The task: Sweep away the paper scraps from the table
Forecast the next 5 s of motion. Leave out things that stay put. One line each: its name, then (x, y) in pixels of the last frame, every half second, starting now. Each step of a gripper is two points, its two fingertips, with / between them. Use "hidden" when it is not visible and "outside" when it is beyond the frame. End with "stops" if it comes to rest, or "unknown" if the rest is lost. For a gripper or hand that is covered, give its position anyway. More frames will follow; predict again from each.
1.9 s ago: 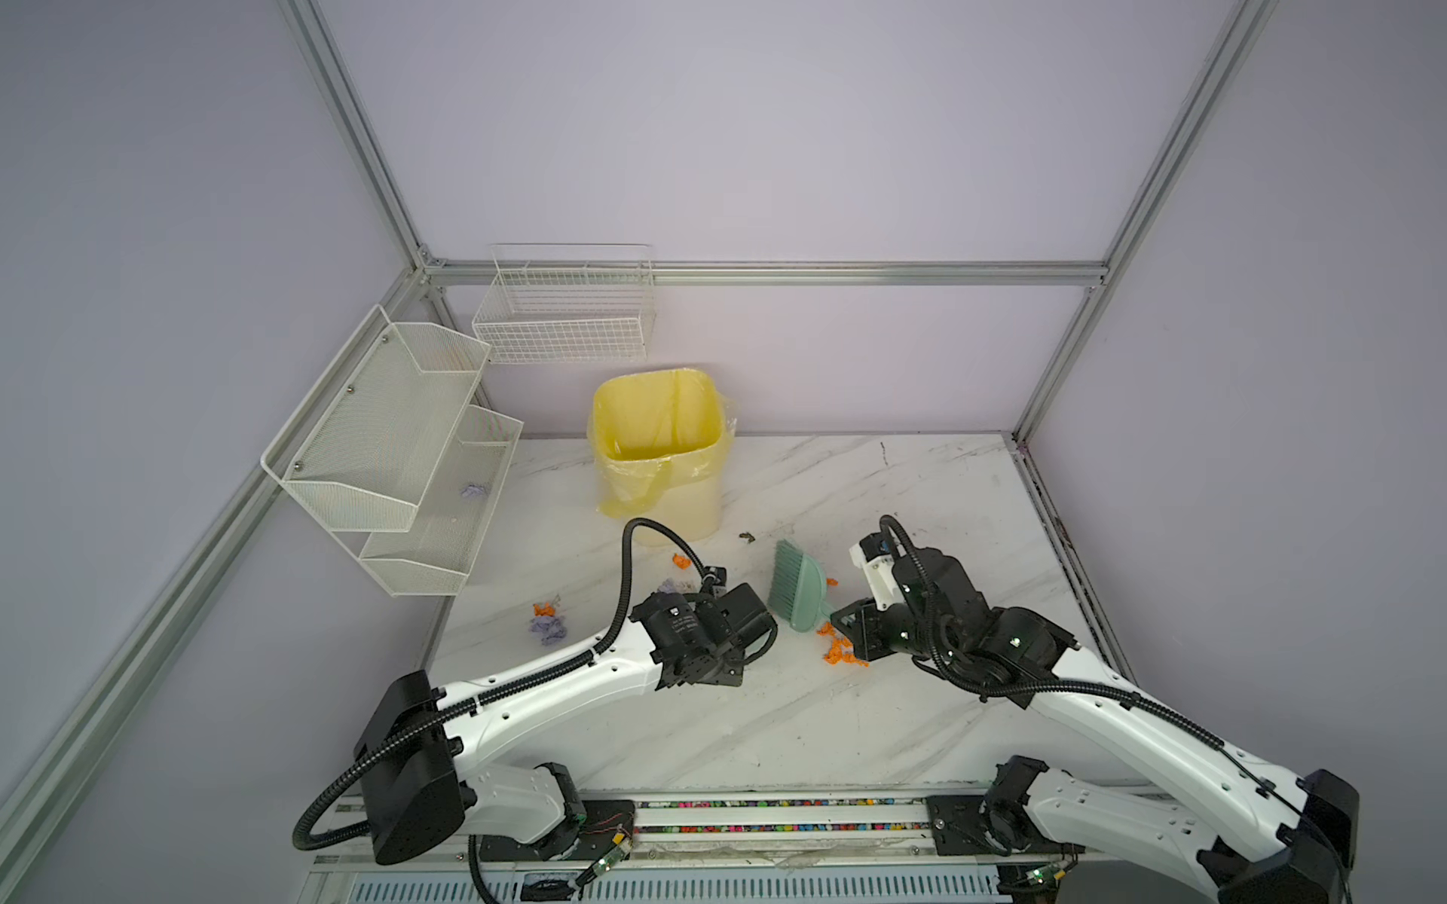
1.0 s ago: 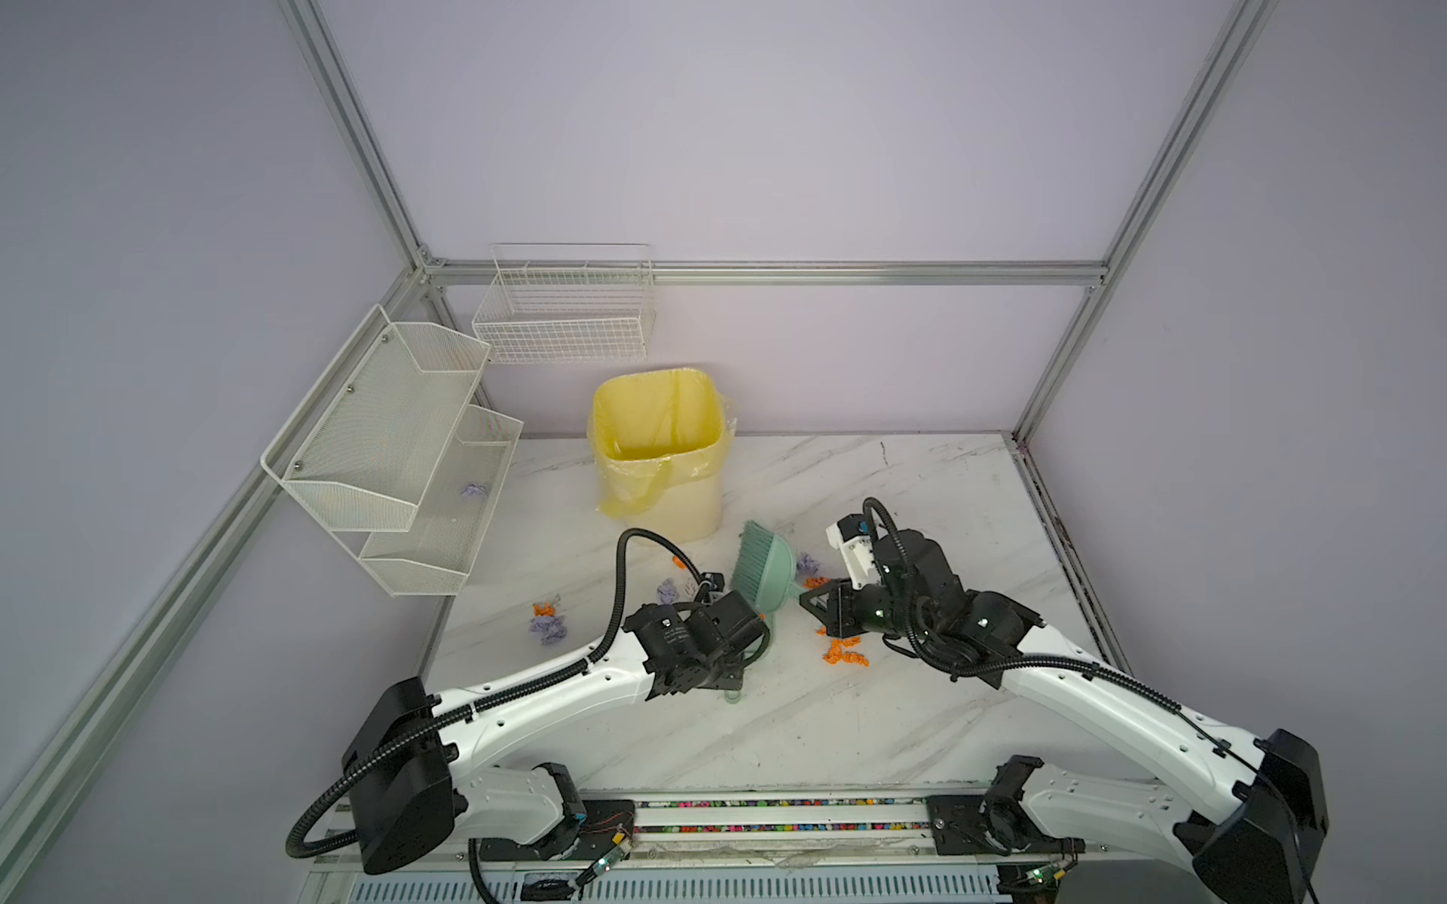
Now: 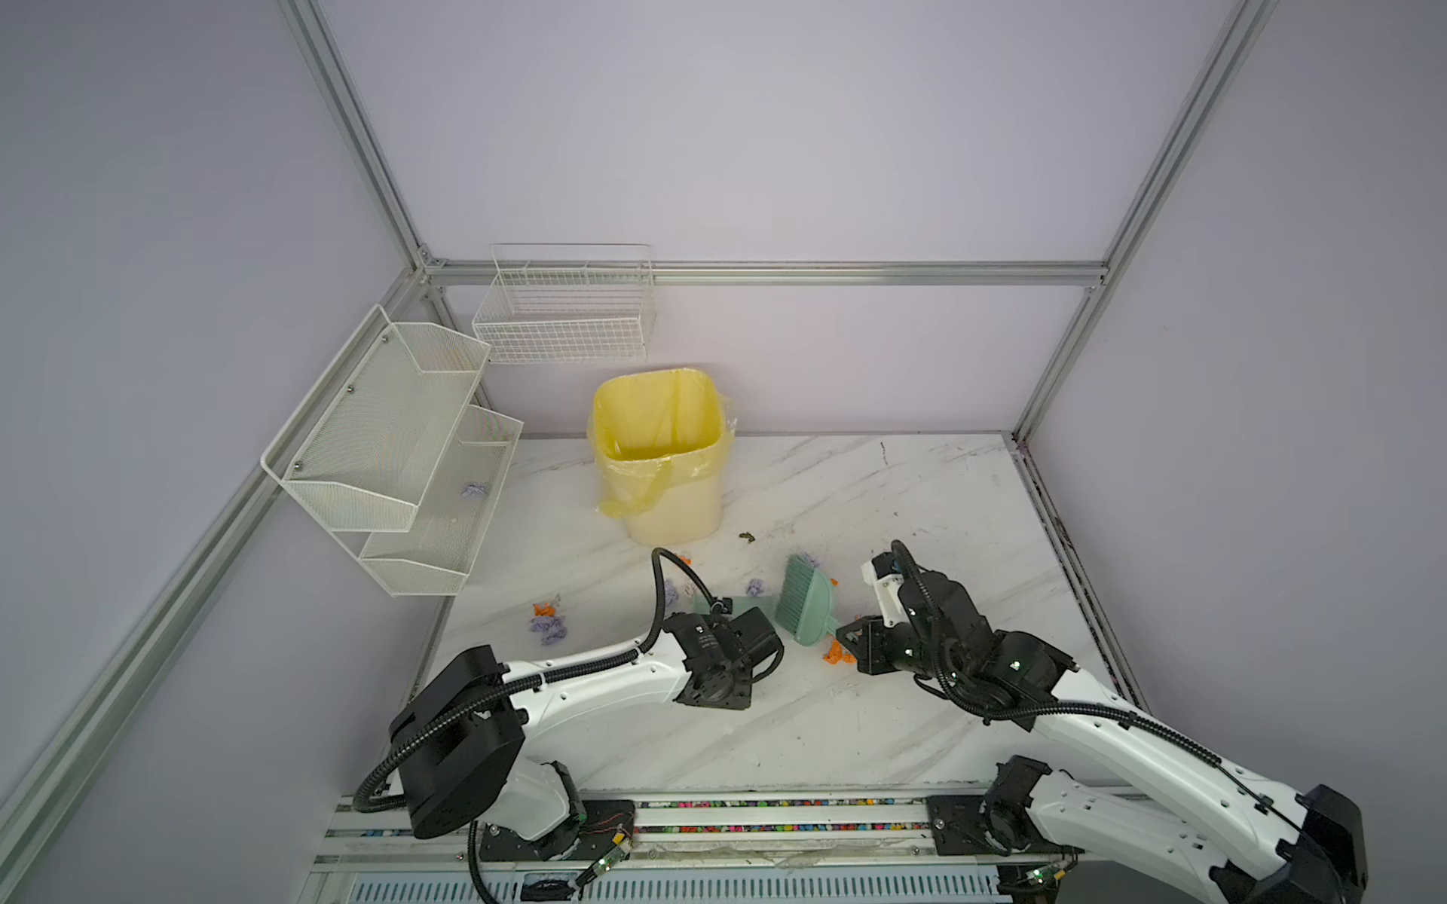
green dustpan: (737, 633) (735, 628) (735, 620) (737, 611) (747, 582) (733, 522) (704, 447) (681, 386) (683, 384) stops
green hand brush: (809, 603) (813, 599) (814, 594) (816, 577) (840, 524) (854, 499) (859, 494) stops
small clump of orange paper scraps: hidden hidden hidden hidden (769, 599) (743, 549) (699, 476) (666, 418) (669, 415) (673, 412) (669, 400)
robot's left gripper: (708, 687)/(735, 689) (719, 691)/(731, 692) (727, 690)/(728, 690) (727, 694)/(728, 694) (743, 670)/(744, 670) (757, 574)/(758, 574) (749, 494)/(750, 493) (702, 454)/(702, 454) (702, 445)/(702, 444) stops
robot's right gripper: (840, 634)/(842, 634) (845, 628)/(847, 628) (846, 627)/(849, 626) (844, 618)/(846, 618) (856, 563)/(858, 563) (889, 527)/(892, 527) stops

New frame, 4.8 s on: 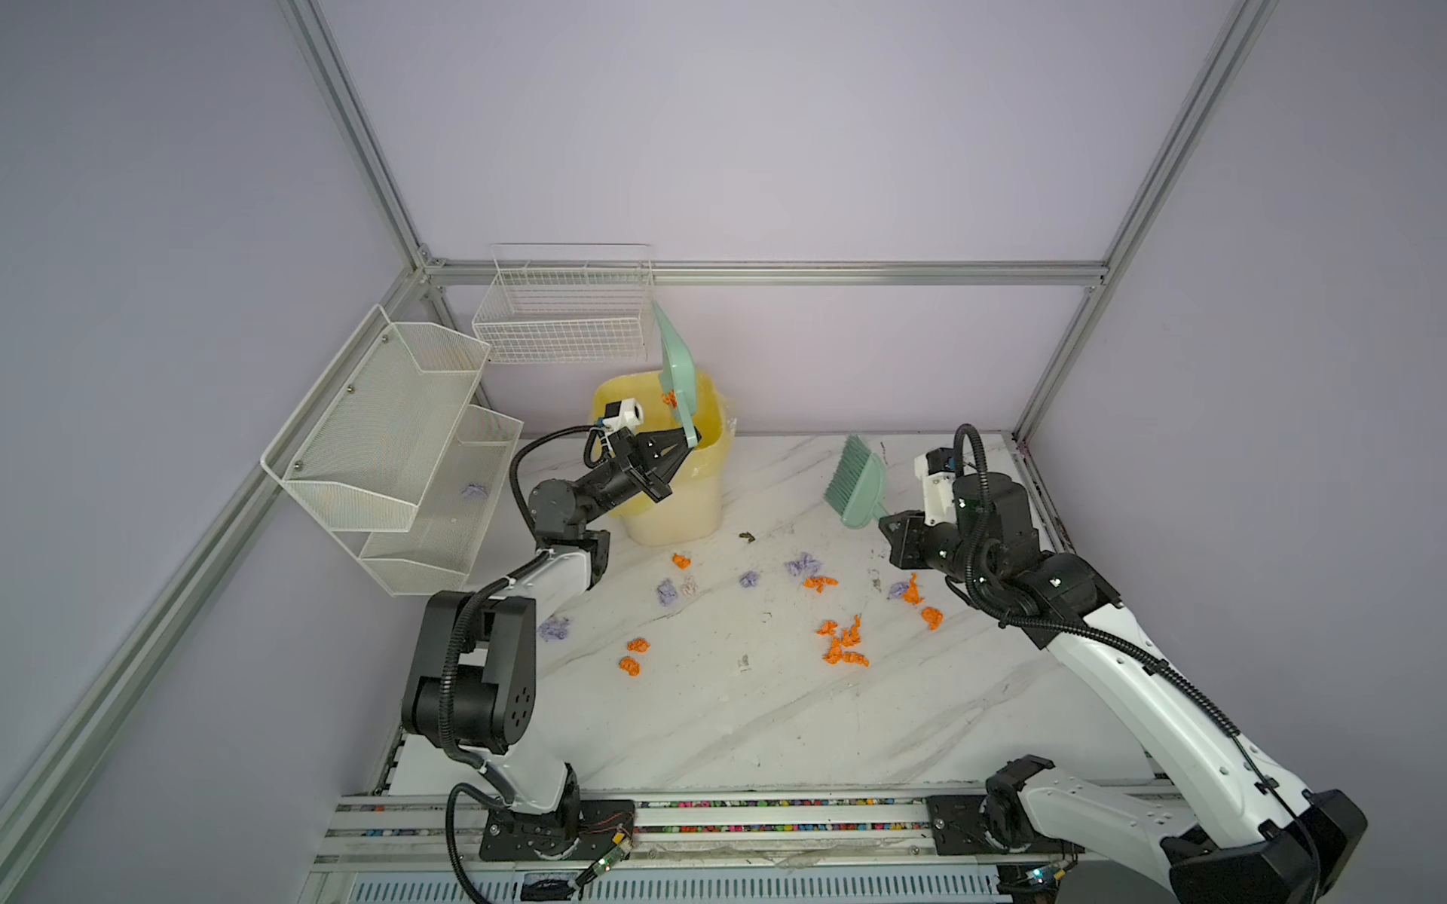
green dustpan: (676, 373) (676, 379) (673, 384) (711, 455) (742, 551) (762, 622) (770, 650) (781, 670) (789, 678) stops
green hand brush: (859, 486) (858, 485) (857, 480) (867, 497) (883, 531) (896, 561) (900, 582) (900, 597) (889, 610) (854, 627) (818, 642)
large cluster of orange paper scraps: (841, 644) (841, 644) (841, 644) (841, 644) (841, 644) (841, 644) (841, 644) (841, 644) (841, 644) (823, 659) (799, 678)
robot's left gripper: (698, 435)/(698, 434) (703, 440)/(703, 440) (692, 453)/(692, 452) (722, 551)/(722, 551) (716, 647)/(717, 648) (703, 669)/(704, 670) (713, 687)/(713, 688) (717, 703)/(718, 703) (730, 709)/(731, 710) stops
robot's right gripper: (883, 523)/(886, 523) (882, 523)/(885, 523) (879, 516)/(882, 516) (895, 522)/(898, 523) (912, 550)/(915, 550) (914, 574)/(917, 574) (919, 596)/(922, 596) (918, 610)/(921, 610) (911, 619)/(914, 619) (873, 635)/(876, 634) (824, 650)/(827, 649)

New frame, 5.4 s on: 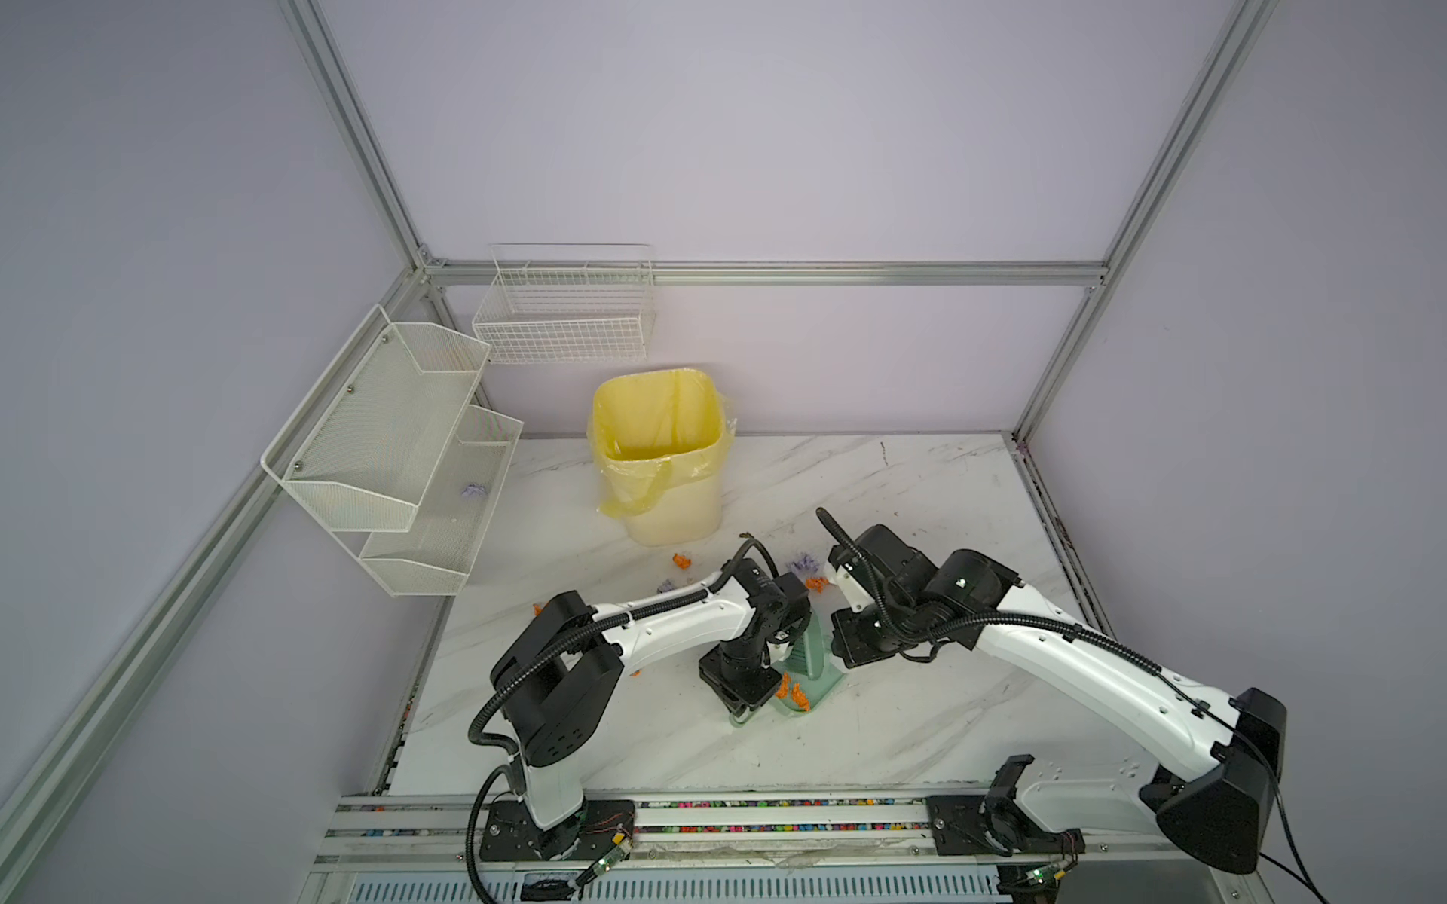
green dustpan: (798, 676) (798, 673) (799, 668) (804, 652) (809, 636) (809, 605) (795, 537) (781, 494) (775, 477) (737, 440) (706, 408)
green hand brush: (814, 642) (820, 618) (825, 594) (824, 568) (823, 543) (858, 475) (889, 460) stops
large cluster of orange paper scraps: (791, 689) (800, 678) (808, 666) (809, 653) (811, 640) (813, 609) (799, 545) (786, 503) (780, 486) (734, 455) (699, 429)
robot's left gripper: (737, 715)/(738, 715) (736, 710)/(737, 711) (739, 705)/(739, 705) (743, 698)/(744, 698) (752, 680)/(753, 680) (757, 663)/(758, 664) (764, 607)/(765, 608) (762, 569)/(764, 569) (759, 546)/(760, 546) (740, 510)/(741, 510) (715, 467)/(716, 467)
robot's right gripper: (836, 650)/(839, 649) (847, 627)/(850, 627) (846, 617)/(849, 617) (837, 618)/(839, 617) (851, 591)/(854, 590) (890, 485)/(894, 485) (909, 500)/(912, 500) stops

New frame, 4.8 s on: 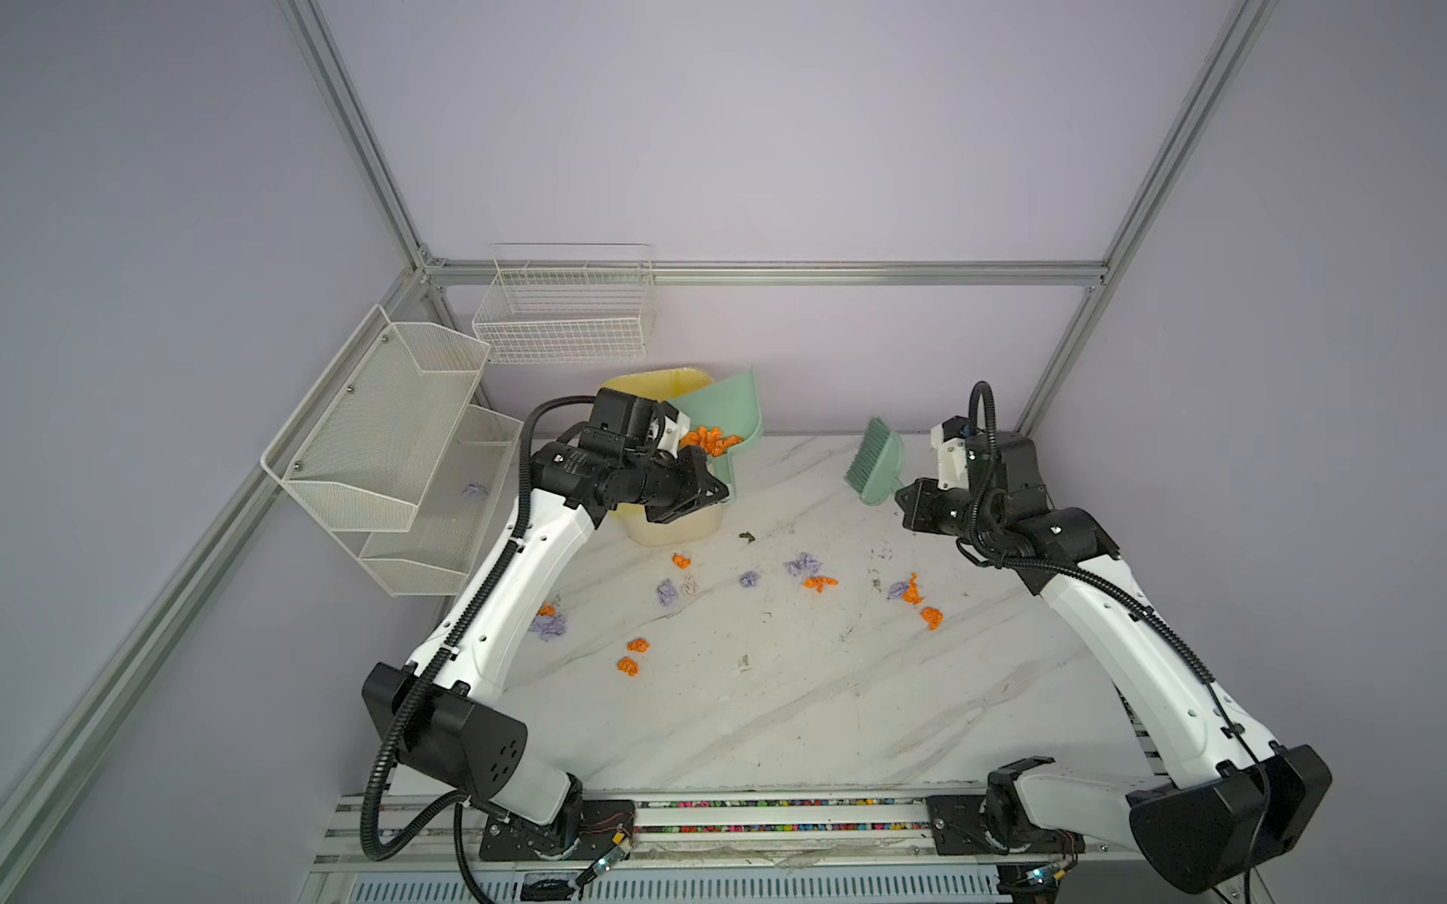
green dustpan: (717, 420) (694, 393) (690, 391) (682, 382) (676, 380) (674, 378) (700, 412) (748, 476) (820, 535) (820, 569) (832, 585)
green hand brush: (879, 466) (882, 463) (875, 459) (875, 457) (875, 457) (875, 457) (884, 460) (901, 466) (917, 478) (927, 486) (945, 502)
large cluster of orange paper scraps: (710, 438) (687, 418) (676, 420) (667, 407) hidden hidden hidden hidden hidden hidden hidden
robot's left gripper: (725, 491)/(726, 491) (714, 461)/(714, 460) (706, 452)/(706, 451) (698, 438)/(698, 437) (693, 440)/(693, 439) (693, 440)/(693, 439) (695, 461)/(694, 460) (752, 549)/(752, 548) (795, 603)/(796, 603) (774, 620)/(775, 621) (782, 631)/(783, 632)
robot's right gripper: (899, 496)/(902, 496) (902, 497)/(904, 497) (898, 493)/(900, 494) (900, 492)/(903, 492) (899, 492)/(902, 492) (899, 492)/(902, 493) (898, 492)/(900, 493) (913, 499)/(916, 499) (932, 505)/(935, 506) (939, 508)/(942, 509) (961, 523)/(964, 524)

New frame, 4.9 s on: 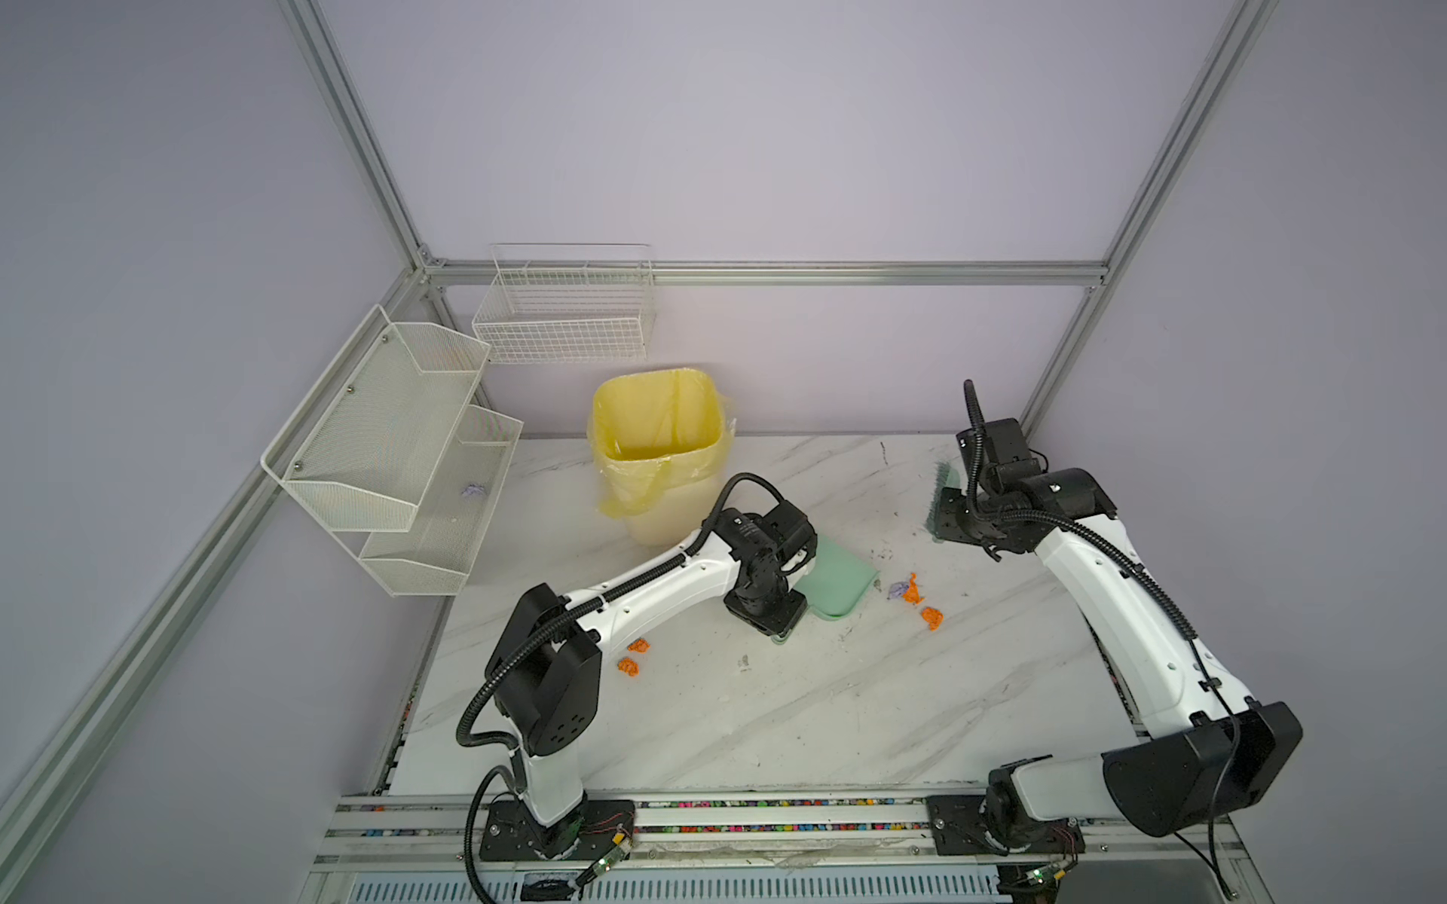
green dustpan: (830, 583) (846, 601) (850, 612) (856, 620) (853, 630) (852, 635) (852, 644) stops
green hand brush: (945, 502) hidden (965, 538) (961, 542) (956, 556) (940, 572) (923, 582) (904, 591) (874, 598) (865, 595) (898, 587)
orange paper scrap: (911, 592) (911, 592) (911, 592) (911, 592) (911, 592) (911, 593) (908, 598) (890, 602) (857, 607) (837, 631) (834, 636)
orange paper scrap: (932, 617) (932, 617) (932, 617) (932, 617) (932, 617) (930, 617) (922, 621) (909, 633) stops
robot's left gripper: (781, 629)/(781, 630) (793, 646)/(794, 646) (799, 658)/(800, 659) (805, 667)/(806, 668) (800, 675)/(801, 675) (801, 677)/(802, 677) stops
robot's right gripper: (955, 522)/(958, 523) (977, 528)/(981, 528) (971, 538)/(974, 538) (966, 543)/(970, 543) (958, 566)/(961, 567) (944, 577)/(947, 576) (923, 589)/(926, 588) (902, 597)/(905, 596) (878, 603)/(881, 603) (876, 604)/(879, 603) (913, 587)/(917, 587)

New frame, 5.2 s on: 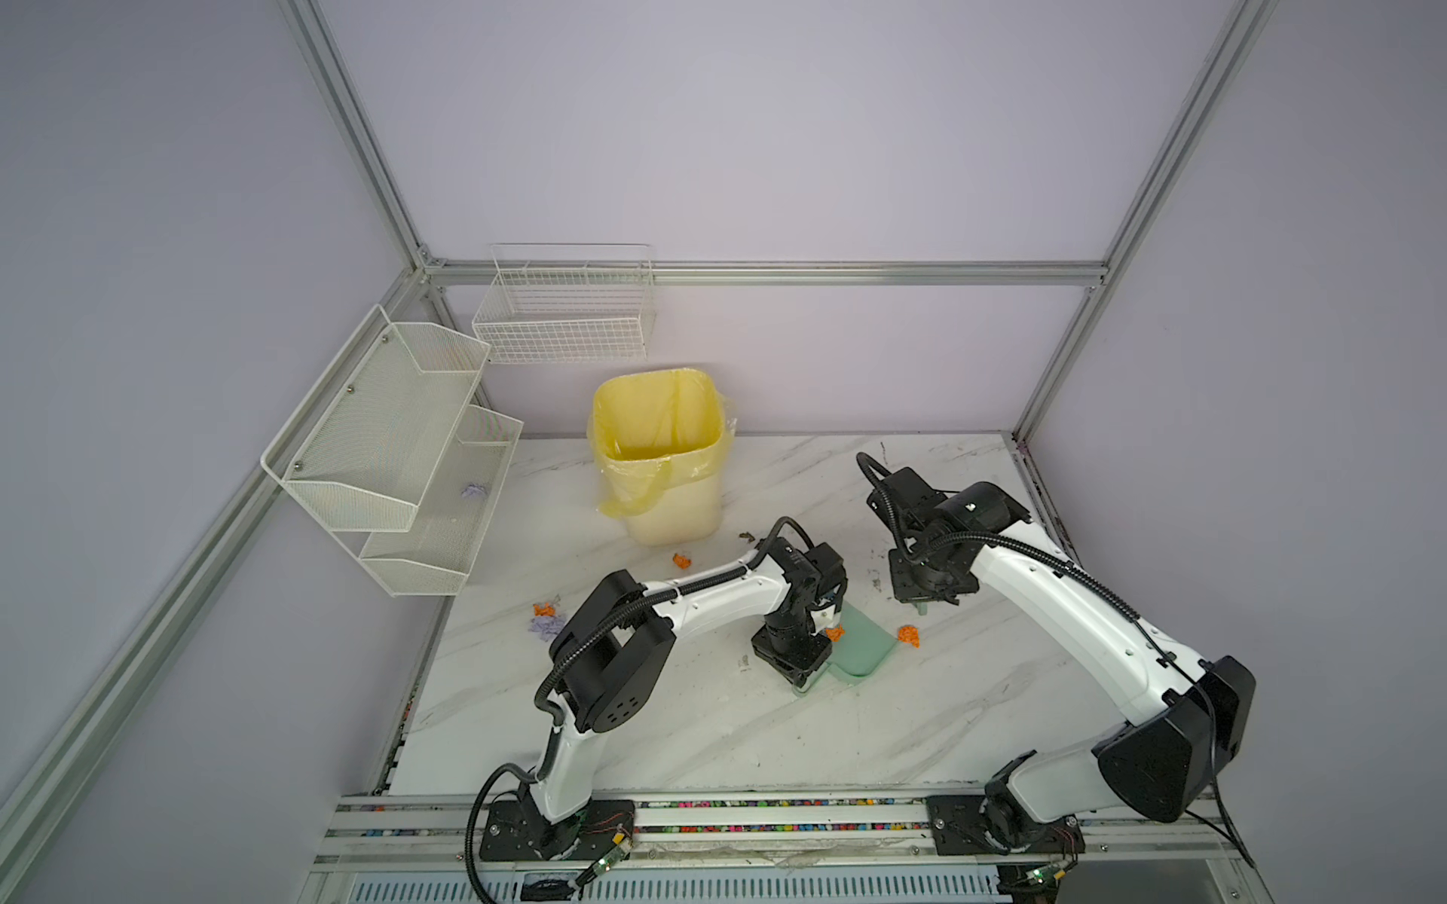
green dustpan: (852, 646) (866, 658) (864, 664) (864, 664) (863, 664) (861, 661) (857, 653) (864, 637) (855, 624) (852, 567) (852, 540)
green hand brush: (916, 583) (922, 597) (913, 610) (891, 610) (865, 594) (872, 559) (879, 529) (904, 502) (909, 481) (911, 461) (916, 466)
orange paper scrap: (834, 635) (846, 646) (843, 653) (842, 655) (839, 652) (838, 647) (834, 642) (837, 628) (828, 615) (828, 558) (823, 536)
orange paper scrap: (907, 635) (907, 635) (904, 646) (883, 652) (851, 656) (855, 647) (859, 640) (866, 624) (855, 610) (852, 551) (850, 527)
robot's left gripper: (802, 685)/(802, 685) (810, 697)/(811, 697) (809, 702)/(810, 703) (809, 704)/(810, 705) (806, 702)/(807, 702) (806, 699)/(806, 700) (804, 692)/(805, 692) (810, 681)/(811, 681) (805, 669)/(806, 669) (811, 618)/(812, 618) (816, 594)/(817, 594)
robot's right gripper: (924, 587)/(927, 587) (928, 600)/(931, 599) (919, 616)/(922, 616) (896, 618)/(899, 618) (882, 600)/(885, 600) (891, 576)/(894, 576) (895, 547)/(898, 547) (915, 522)/(918, 522) (920, 507)/(923, 508) (920, 487)/(923, 488) (926, 491)/(928, 491)

